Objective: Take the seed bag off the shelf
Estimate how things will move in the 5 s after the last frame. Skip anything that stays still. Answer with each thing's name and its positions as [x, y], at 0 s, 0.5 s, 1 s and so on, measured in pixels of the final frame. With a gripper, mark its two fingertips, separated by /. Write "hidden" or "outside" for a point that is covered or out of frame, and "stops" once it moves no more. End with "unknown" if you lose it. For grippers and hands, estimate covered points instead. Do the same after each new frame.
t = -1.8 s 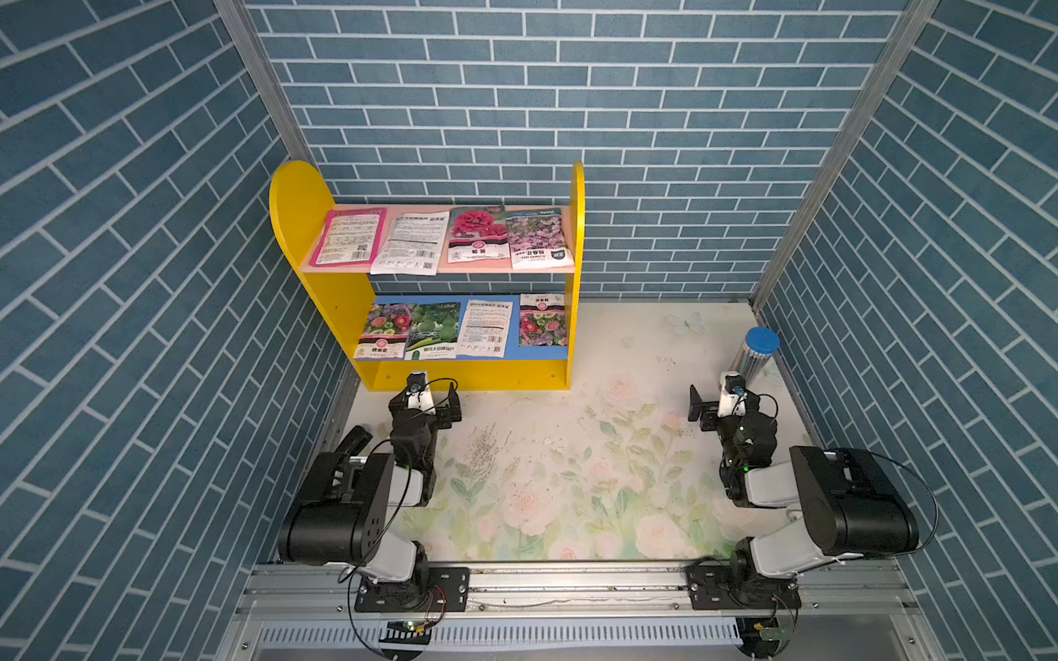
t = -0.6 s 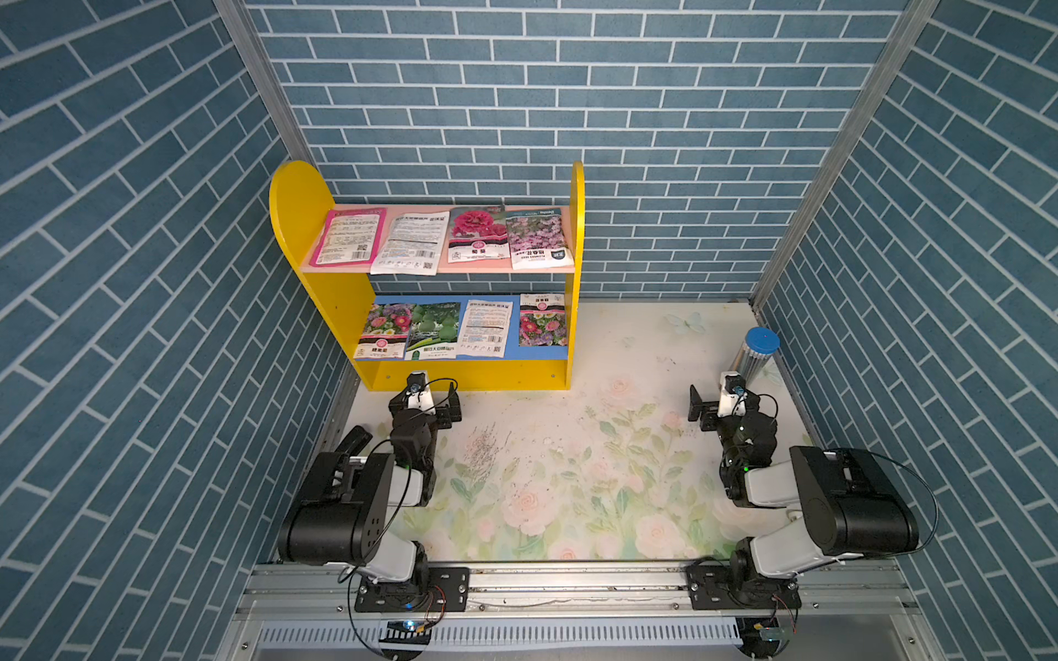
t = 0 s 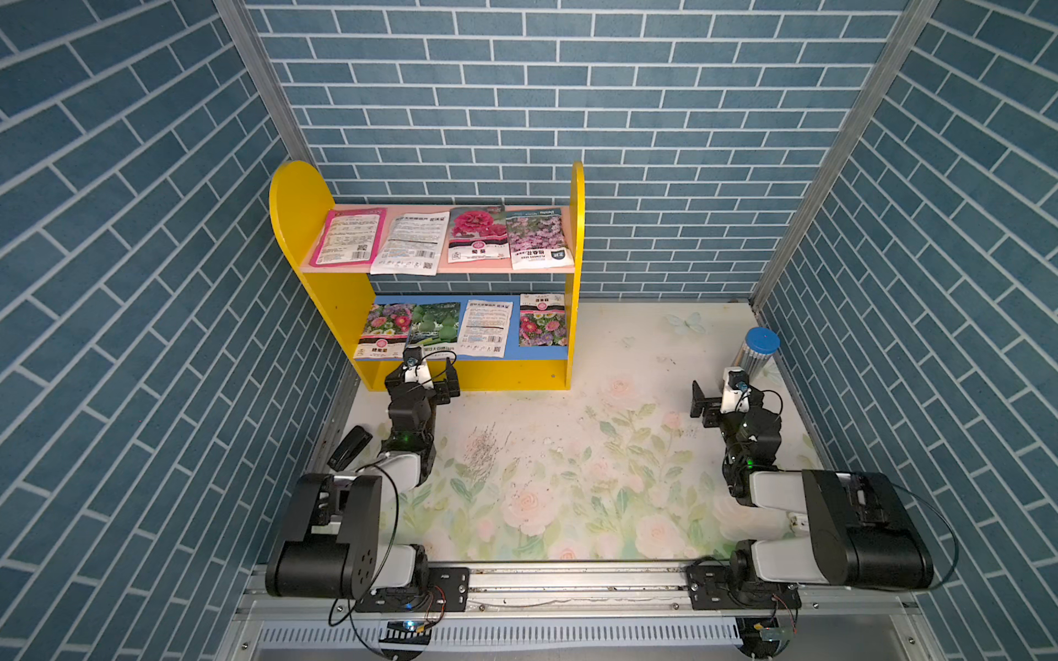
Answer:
robot's left gripper: [405, 364]/[448, 361] [454, 316]/[499, 320] [496, 272]/[547, 281] [516, 232]/[568, 237] [518, 216]/[571, 218] [515, 228]/[565, 229] [515, 241]/[563, 243] [517, 247]/[561, 250] [501, 239]/[554, 238] [490, 273]/[536, 262] [500, 275]/[532, 258]
robot's right gripper: [694, 384]/[736, 381] [686, 348]/[734, 343] [688, 333]/[738, 327] [688, 337]/[738, 330] [692, 337]/[742, 330] [695, 337]/[746, 330] [697, 337]/[749, 331] stops

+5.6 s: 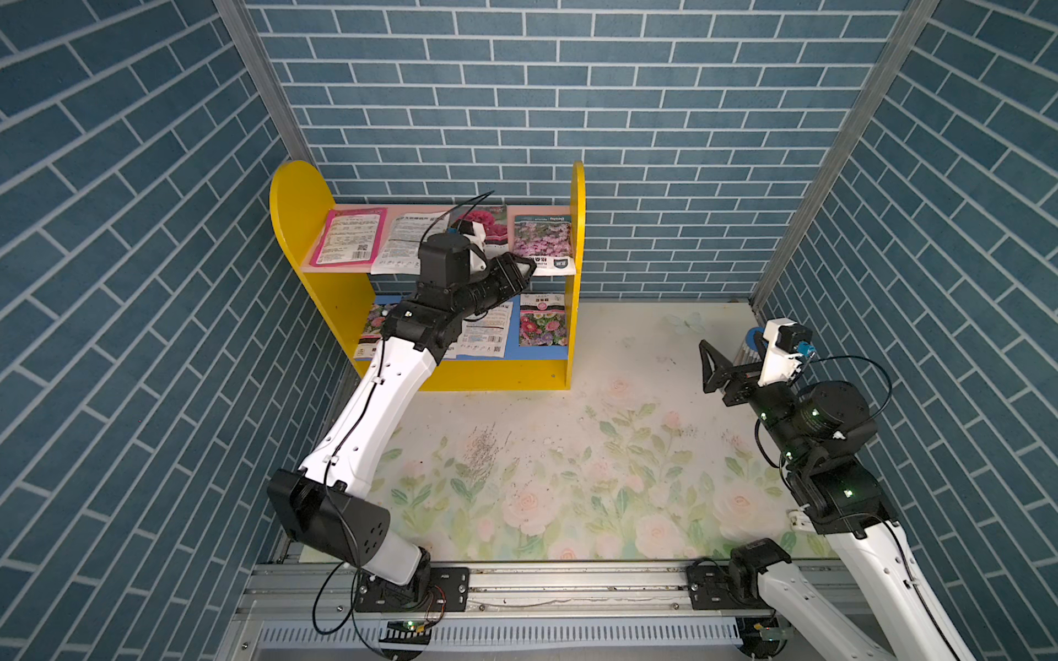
seed bag with small purple flowers: [542, 243] [542, 234] [542, 222] [602, 258] [661, 300] [671, 318] [653, 347] [647, 356] [641, 365] [662, 391] [674, 406]
robot's left gripper: [514, 275]/[533, 263] [526, 268]/[530, 265] [522, 254]/[524, 253] [559, 302]/[561, 303] [610, 344]/[611, 347] [610, 325]/[627, 357] [626, 338]/[636, 360] [633, 365]/[633, 367] [630, 371]/[632, 372] [657, 395]/[658, 395] [671, 412]/[672, 412]
robot's right gripper: [701, 342]/[751, 334] [700, 343]/[750, 335] [686, 348]/[729, 336] [664, 346]/[677, 317] [684, 334]/[682, 313] [683, 334]/[683, 331] [669, 361]/[669, 359] [668, 365]/[671, 354] [687, 377]/[723, 359] [686, 413]/[726, 404] [698, 420]/[743, 418]

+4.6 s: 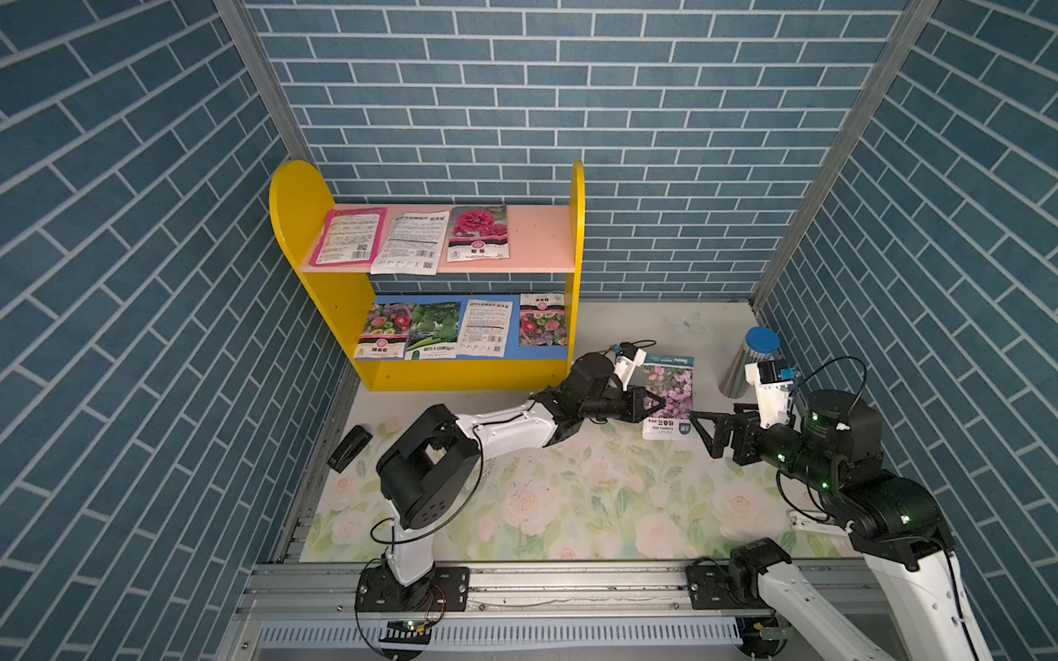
seed bag with small purple flowers: [668, 397] [676, 408] [685, 418] stops
robot's left gripper: [663, 402]/[664, 402] [672, 414]/[674, 414] [683, 421]/[685, 421] [679, 427]/[681, 427] [669, 427]/[683, 422] [647, 418]/[682, 413] [635, 381]/[674, 388] [585, 355]/[630, 371] [497, 281]/[554, 287] [468, 238]/[521, 239] [464, 234]/[514, 233]
robot's right gripper: [690, 414]/[732, 407] [699, 421]/[745, 420] [704, 422]/[752, 423] [703, 428]/[750, 429] [705, 428]/[753, 429] [707, 425]/[755, 425] [696, 411]/[740, 405] [676, 388]/[714, 375] [669, 378]/[707, 364] stops

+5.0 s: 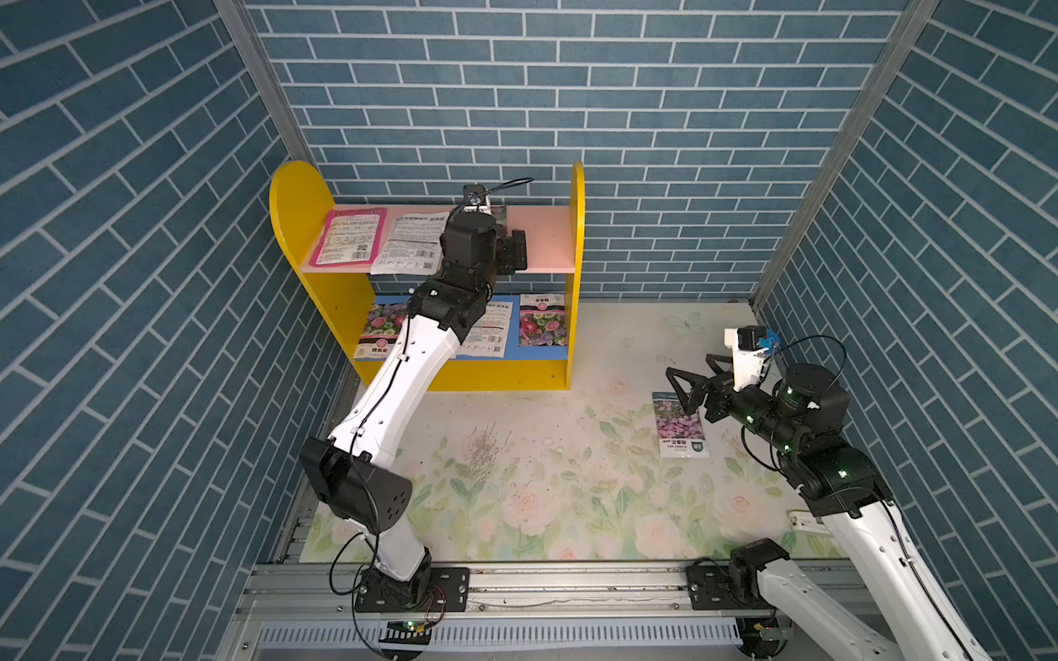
seed bag with large pink flower: [478, 233] [478, 233] [478, 233] hidden hidden [503, 238] [520, 243] stops
robot's left gripper: [464, 234]/[514, 233] [484, 235]/[531, 234] [512, 239]/[559, 239] [477, 212]/[529, 211] [467, 223]/[515, 221] [483, 225]/[530, 223] [513, 235]/[560, 230] [504, 228]/[552, 218] [462, 247]/[507, 234] [480, 275]/[511, 256] [489, 275]/[513, 257]

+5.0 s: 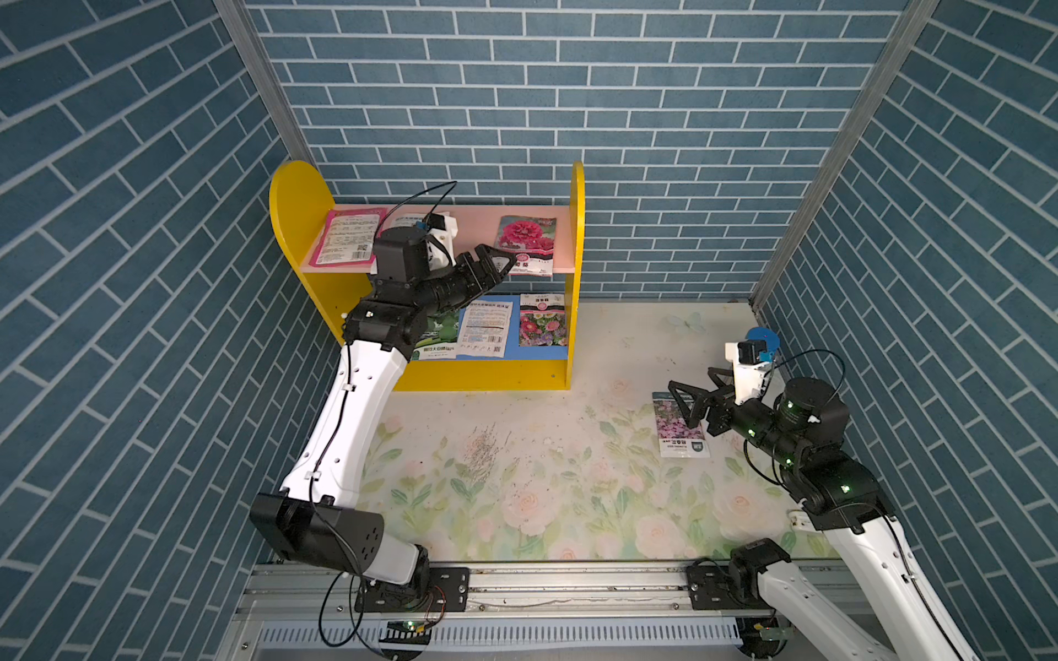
seed bag with large pink flower: [524, 245] [524, 245] [524, 243] [535, 244] [549, 244] [600, 273] [624, 284] [628, 331] [619, 394] [618, 419] [617, 422]
robot's left gripper: [489, 275]/[513, 257] [497, 275]/[513, 262] [503, 271]/[511, 264] [505, 262]/[506, 261] [512, 287]/[513, 287] [568, 338]/[569, 339] [576, 335]/[578, 340] [539, 326]/[575, 351] [518, 365]/[555, 394] [510, 380]/[548, 408] [508, 382]/[547, 407]
robot's right gripper: [670, 384]/[707, 371] [672, 384]/[709, 371] [672, 384]/[710, 371] [667, 387]/[702, 372] [653, 354]/[662, 335] [648, 322]/[640, 298] [641, 309]/[641, 308] [650, 344]/[650, 343] [636, 403]/[636, 403] [630, 427]/[631, 427] [632, 424]/[633, 424]

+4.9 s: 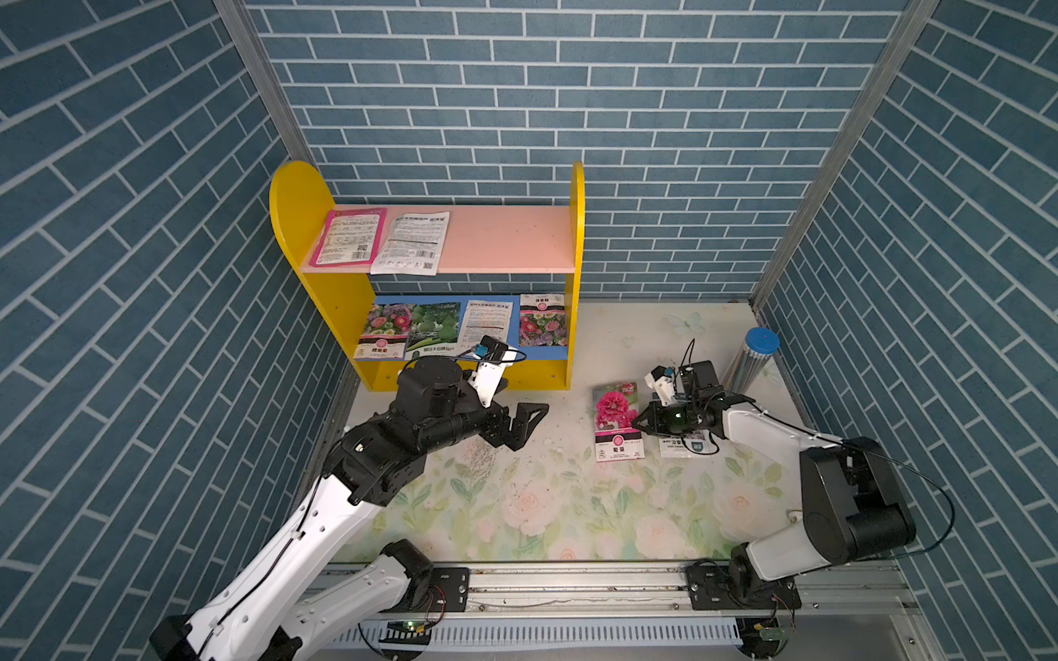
white seed bag with printed text: [412, 241] [412, 241] [412, 241] [412, 241] [412, 241] [412, 241] [422, 242] [435, 244] [443, 245] stops
robot's left gripper: [509, 383]/[547, 409] [508, 379]/[547, 404] [502, 372]/[545, 393] [469, 303]/[523, 315] [421, 250]/[480, 252] [394, 236]/[448, 234] [401, 242]/[452, 239] [417, 250]/[466, 241] [441, 244]/[488, 233] [390, 252]/[442, 237] [384, 289]/[419, 266]
robot's right gripper: [632, 425]/[633, 425] [635, 427]/[636, 428] [633, 428]/[646, 430] [617, 398]/[645, 386] [649, 378]/[670, 343] [660, 361]/[687, 329] [655, 354]/[684, 327] [655, 355]/[685, 329] [654, 359]/[684, 334] [650, 367]/[676, 337] [645, 377]/[663, 339]

